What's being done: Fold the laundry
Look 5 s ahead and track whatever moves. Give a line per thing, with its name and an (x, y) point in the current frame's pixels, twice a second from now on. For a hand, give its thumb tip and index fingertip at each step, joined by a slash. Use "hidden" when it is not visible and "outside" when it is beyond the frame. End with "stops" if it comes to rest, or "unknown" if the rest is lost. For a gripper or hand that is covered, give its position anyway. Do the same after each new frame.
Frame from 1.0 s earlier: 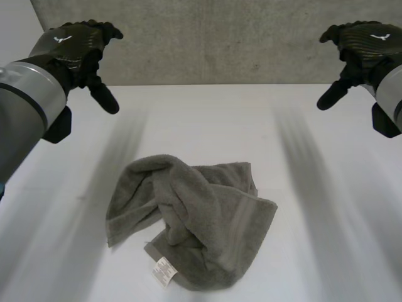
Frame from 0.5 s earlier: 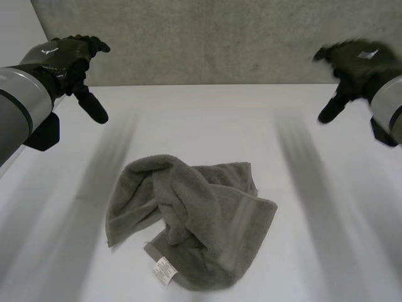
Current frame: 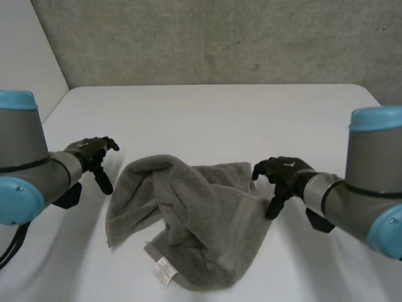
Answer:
gray towel: (192, 217) (192, 217) (189, 206) (200, 197) (206, 145) (201, 90) (202, 146) (204, 149) stops
left robot hand: (109, 191)/(117, 149) (118, 189)/(124, 166) (131, 185)/(140, 161) (128, 185)/(136, 164) (121, 130)/(129, 113) (111, 112)/(117, 98) (107, 179)/(116, 161) (97, 183)/(108, 160) (103, 187)/(118, 160) (106, 183)/(118, 161) (109, 179)/(118, 162)
right robot hand: (269, 216)/(254, 178) (247, 209)/(239, 191) (253, 178)/(244, 163) (277, 162)/(265, 146) (284, 96)/(273, 79) (304, 113)/(292, 95) (308, 193)/(295, 177) (319, 196)/(307, 179) (319, 196)/(308, 178) (318, 197)/(307, 179) (317, 198)/(306, 181)

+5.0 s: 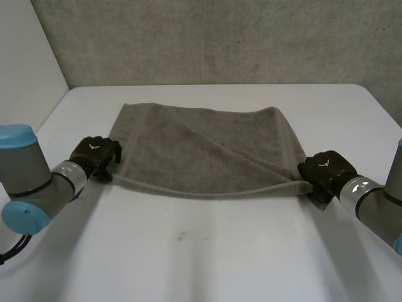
gray towel: (205, 150) (205, 152) (210, 196) (215, 152) (214, 149) (213, 146) (212, 148) (212, 172) (211, 179) (208, 174) (206, 169)
left robot hand: (109, 179)/(118, 162) (106, 184)/(115, 174) (82, 237)/(94, 229) (117, 126)/(128, 104) (110, 139)/(121, 118) (104, 151)/(114, 132) (98, 162)/(108, 145) (94, 170)/(107, 152) (95, 171)/(107, 145) (98, 170)/(109, 130) (100, 168)/(111, 114)
right robot hand: (317, 198)/(306, 181) (317, 197)/(306, 180) (346, 247)/(325, 235) (322, 129)/(313, 116) (319, 147)/(313, 133) (315, 166)/(312, 151) (315, 179)/(312, 163) (328, 171)/(318, 156) (333, 173)/(322, 158) (334, 181)/(324, 166) (334, 189)/(327, 174)

